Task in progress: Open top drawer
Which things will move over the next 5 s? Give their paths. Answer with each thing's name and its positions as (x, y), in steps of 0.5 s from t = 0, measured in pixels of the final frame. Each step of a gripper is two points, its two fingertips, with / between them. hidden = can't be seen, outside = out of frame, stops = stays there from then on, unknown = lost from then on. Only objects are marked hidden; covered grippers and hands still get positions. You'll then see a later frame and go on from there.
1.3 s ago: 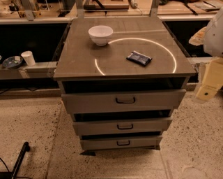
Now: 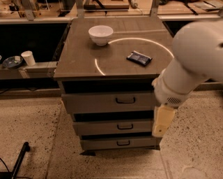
gray drawer with black handle: (123, 96) (123, 96) (123, 96) (123, 96) (123, 96) (123, 96) (124, 97) (124, 99) (125, 105) (126, 109) (127, 113)
robot gripper with yellow fingers: (153, 83)/(157, 136) (148, 93)/(153, 142) (144, 95)/(148, 142) (140, 92)/(143, 136) (138, 89)/(140, 129) (137, 88)/(138, 125) (137, 91)/(138, 124) (138, 95)/(139, 124) (140, 103)/(145, 138) (141, 111)/(147, 143) (145, 117)/(152, 153)

